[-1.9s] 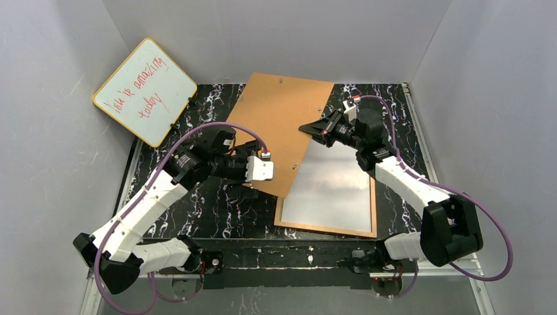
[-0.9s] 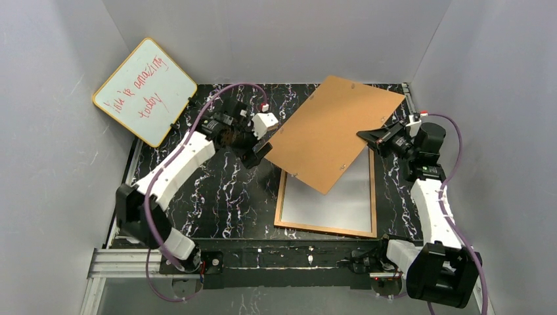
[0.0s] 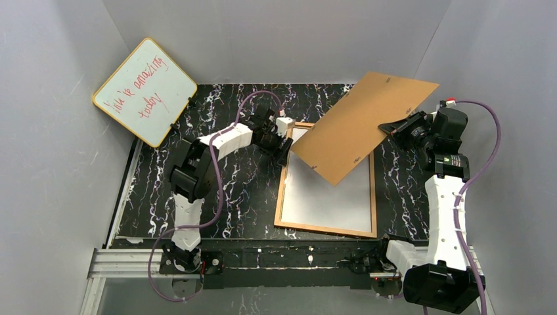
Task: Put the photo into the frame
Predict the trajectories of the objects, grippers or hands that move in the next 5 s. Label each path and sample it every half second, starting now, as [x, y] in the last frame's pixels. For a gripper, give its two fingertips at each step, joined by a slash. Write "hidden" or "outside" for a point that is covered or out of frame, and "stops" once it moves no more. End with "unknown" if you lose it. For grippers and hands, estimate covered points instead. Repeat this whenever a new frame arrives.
brown backing board: [359, 124] [359, 124] [354, 120] [328, 127] [305, 140] [288, 149] [286, 152] [286, 158] [286, 165] stops
wooden picture frame: [328, 178] [328, 178] [320, 176] [285, 169] stops
robot's left gripper: [275, 158]/[286, 164] [279, 154]/[287, 159] [273, 153]/[280, 156] [241, 150]/[247, 152] [220, 137]/[239, 145] [215, 127]/[232, 139] [209, 143]/[226, 155] [211, 156]/[227, 166] [215, 156]/[231, 165] stops
robot's right gripper: [381, 125]/[381, 125] [381, 125]/[381, 125] [379, 123]/[379, 123] [358, 126]/[358, 126] [331, 132]/[331, 132] [323, 136]/[323, 136] [318, 142]/[318, 142] [318, 148]/[318, 149] [317, 153]/[317, 153] stops

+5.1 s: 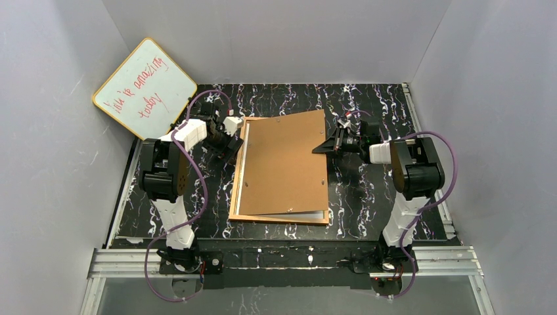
robot's left gripper: [219, 155]/[235, 164] [221, 154]/[236, 164] [222, 155]/[235, 165] [222, 154]/[236, 164] [221, 154]/[236, 164] [223, 159]/[236, 167] [225, 171]/[236, 179] [225, 174]/[236, 182] stops
robot's right gripper: [313, 151]/[313, 151] [310, 152]/[310, 152] [307, 152]/[307, 152] [297, 148]/[311, 158] [303, 153]/[324, 160] [306, 138]/[324, 147] [285, 194]/[288, 194] [293, 212]/[293, 212] [291, 217]/[291, 217] [289, 217]/[289, 217] [285, 214]/[285, 214]

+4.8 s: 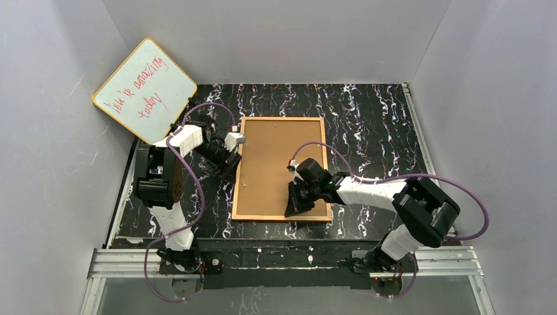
robot's left gripper: [226, 176]/[236, 184] [226, 177]/[236, 185] [229, 181]/[235, 187] [234, 188]/[237, 189] [236, 190]/[238, 190] [236, 190]/[238, 190] [236, 190]/[237, 190] [236, 190]/[237, 190] [232, 172]/[237, 173] [239, 165]/[240, 165] [239, 165]/[240, 165]
robot's right gripper: [286, 215]/[286, 215] [286, 212]/[286, 212] [267, 191]/[269, 191] [250, 188]/[254, 186] [243, 184]/[248, 183] [241, 185]/[245, 185] [239, 183]/[242, 183] [240, 184]/[243, 184] [256, 153]/[263, 154] [256, 148]/[262, 150] [248, 139]/[253, 141]

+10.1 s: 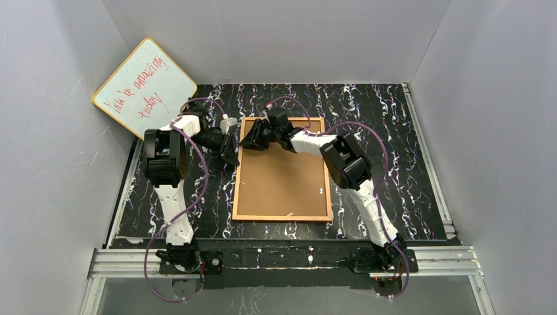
robot's right gripper: [241, 143]/[245, 145] [239, 142]/[244, 145] [239, 137]/[244, 139] [243, 143]/[247, 145] [242, 143]/[246, 145] [243, 145]/[247, 147] [241, 144]/[245, 146] [240, 144]/[244, 146] [239, 146]/[246, 149] [245, 168]/[251, 169] [239, 179]/[244, 180]

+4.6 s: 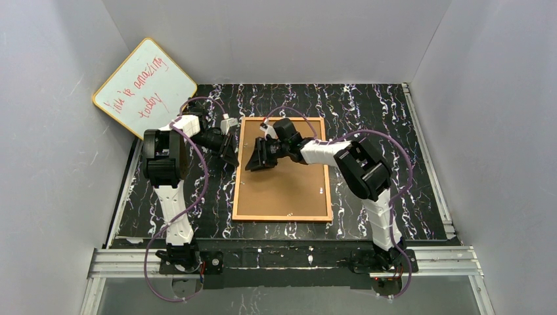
brown backing board: [282, 168] [282, 168] [282, 168] [284, 169] [288, 172] [292, 174] [292, 164] stops
wooden picture frame: [282, 168] [282, 168] [282, 168] [284, 169] [288, 172] [292, 174] [292, 164] stops
robot's left gripper: [238, 166]/[239, 166] [238, 167]/[238, 167] [238, 167]/[238, 167] [239, 169]/[240, 169] [242, 180]/[243, 180] [240, 191]/[240, 191] [257, 204]/[258, 205] [246, 163]/[251, 171] [228, 135]/[234, 137] [230, 137]/[232, 139] [228, 159]/[230, 160]
robot's right gripper: [245, 168]/[251, 169] [239, 179]/[244, 180] [239, 179]/[243, 179] [275, 128]/[282, 131] [313, 115]/[330, 124] [322, 130]/[336, 142] [284, 106]/[298, 117] [314, 101]/[331, 114] [334, 163]/[352, 177] [332, 188]/[349, 203] [337, 149]/[350, 165]

